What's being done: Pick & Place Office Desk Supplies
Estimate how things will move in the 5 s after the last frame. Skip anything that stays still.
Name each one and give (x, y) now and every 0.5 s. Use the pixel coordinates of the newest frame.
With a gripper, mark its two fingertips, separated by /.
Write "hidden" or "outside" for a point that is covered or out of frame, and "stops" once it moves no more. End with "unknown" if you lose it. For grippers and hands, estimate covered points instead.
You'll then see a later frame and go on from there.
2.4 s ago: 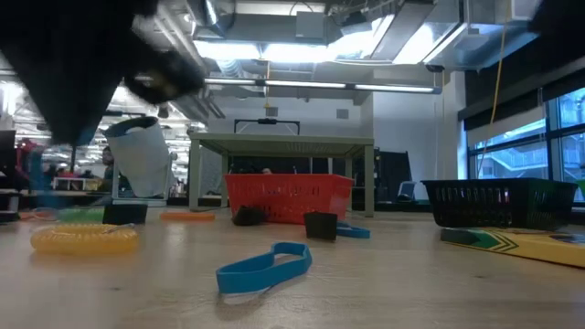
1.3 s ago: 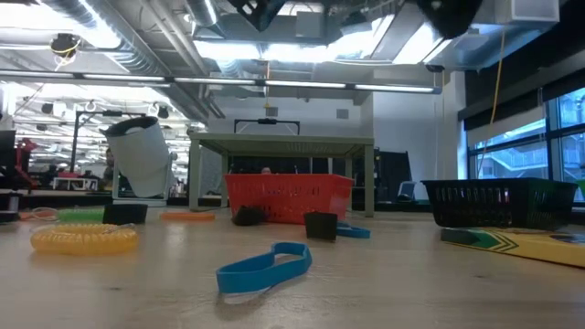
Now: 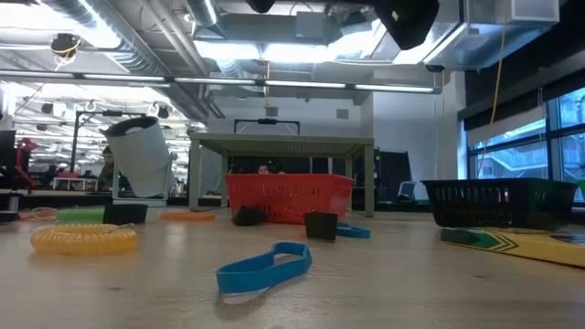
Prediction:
blue rubber band: hidden hidden (344, 15) (442, 45) (574, 66) hidden hidden hidden hidden hidden hidden
robot's left gripper: outside outside outside (164, 85)/(149, 75) (129, 104)/(115, 94) (65, 117)/(45, 109) (47, 117)/(21, 105) (38, 117)/(7, 103) (48, 118)/(22, 105) (89, 122)/(70, 113) (137, 179)/(129, 174)
robot's right gripper: outside outside outside (424, 44)/(424, 44) outside outside outside outside outside outside (510, 4)/(513, 27)

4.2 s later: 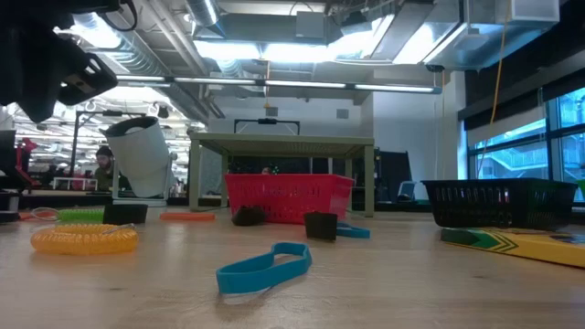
green coil keychain: (82, 216) (82, 216) (82, 216) (82, 216) (82, 216) (82, 216) (83, 217) (107, 198) (182, 142) (256, 118) (280, 160)
robot's left gripper: (39, 117)/(11, 103) (126, 144)/(115, 141) (129, 194)/(126, 191) (96, 190)/(88, 191) (98, 209)/(87, 214) (100, 216)/(91, 221) (88, 225)/(88, 225) (108, 190)/(108, 190) (169, 139)/(168, 139) (263, 106)/(263, 106) (278, 160)/(278, 160)
robot's right gripper: outside outside outside (435, 7)/(441, 20) (432, 10)/(438, 22) (433, 9)/(439, 23) (430, 0)/(435, 16) outside/(435, 15) (432, 1)/(437, 17) outside/(432, 14) (424, 0)/(429, 15)

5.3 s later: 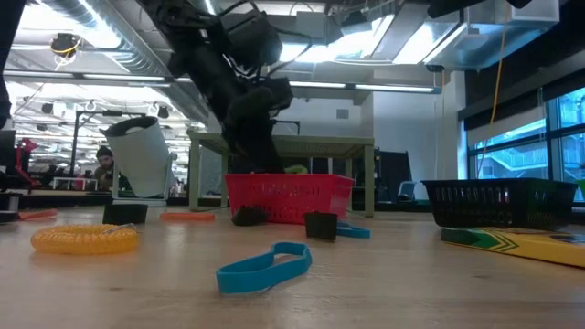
robot's left gripper: (282, 177)/(282, 176) (280, 177)/(280, 177) (279, 178)/(279, 177) (279, 163)/(282, 154) (181, 116)/(169, 105) (146, 136)/(147, 132) outside outside outside outside outside
robot's right gripper: (424, 0)/(429, 15) (424, 0)/(429, 15) (425, 1)/(430, 16) (426, 1)/(431, 16) outside/(436, 14) outside/(434, 12) outside/(435, 11) outside/(427, 16) (413, 7)/(416, 20) outside/(396, 5) outside/(394, 4)

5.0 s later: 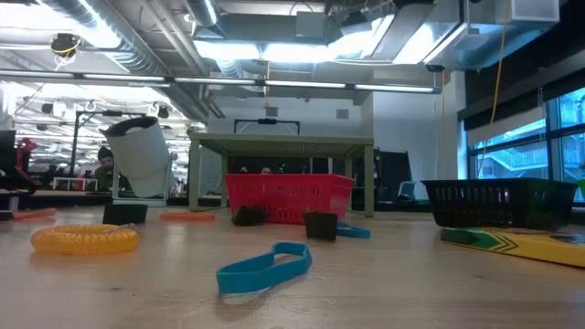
yellow crayon box: (1, 217) (6, 179) (11, 142) (70, 80) (121, 66) (164, 60) (195, 59) (206, 54) (207, 51) (257, 51) (379, 66)
robot's left gripper: outside outside outside (47, 10)/(47, 10) outside outside (179, 0)/outside outside outside outside outside
robot's right gripper: outside/(394, 4) outside/(393, 2) outside outside outside outside/(201, 17) outside/(196, 31) (184, 18)/(195, 37) (184, 20)/(187, 25) (205, 26)/(208, 31) (346, 56)/(347, 59)

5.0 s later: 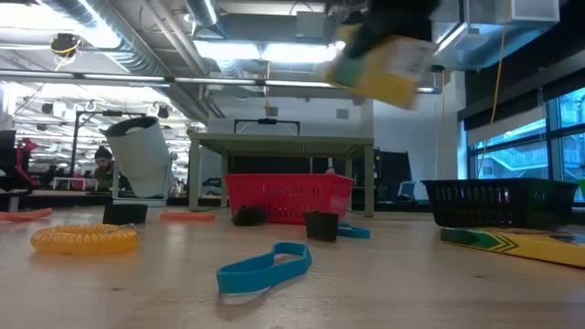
yellow crayon box: (379, 66) (475, 90) (513, 141) (512, 151) (498, 173) (498, 182) (501, 186) (495, 205) stops
black plastic basket: (500, 204) (500, 204) (500, 204) (500, 204) (500, 204) (482, 191) (494, 205) stops
robot's left gripper: outside (233, 16)/(231, 9) (243, 2)/outside (254, 21)/(250, 15) (253, 29)/(248, 23) (250, 35)/(246, 29) (250, 36)/(245, 30) (249, 36)/(245, 31) (245, 31)/(239, 25) (244, 18)/(239, 11) outside
robot's right gripper: (346, 56)/(347, 59) (437, 92)/(439, 93) (474, 140)/(475, 139) (483, 156)/(481, 155) (474, 184)/(469, 182) (457, 188)/(453, 185) (473, 198)/(459, 189) (465, 180)/(449, 171) (451, 136)/(438, 132) (559, 18)/(524, 42) outside

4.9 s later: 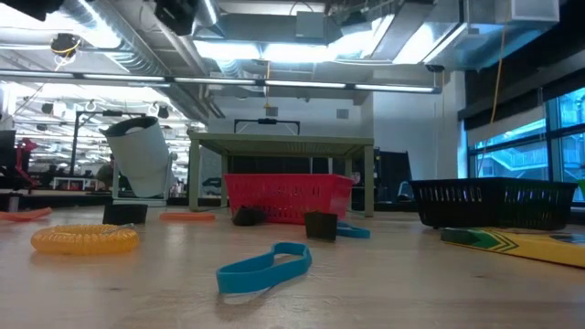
yellow crayon box: (525, 245) (525, 245) (525, 245) (525, 245) (525, 245) (533, 245) (538, 235) (523, 171) (472, 119) (425, 85) (459, 95)
robot's right gripper: outside outside outside outside outside outside outside (546, 103)/(545, 103) (473, 41)/(473, 41) (414, 20)/(414, 20) (466, 43)/(466, 43)

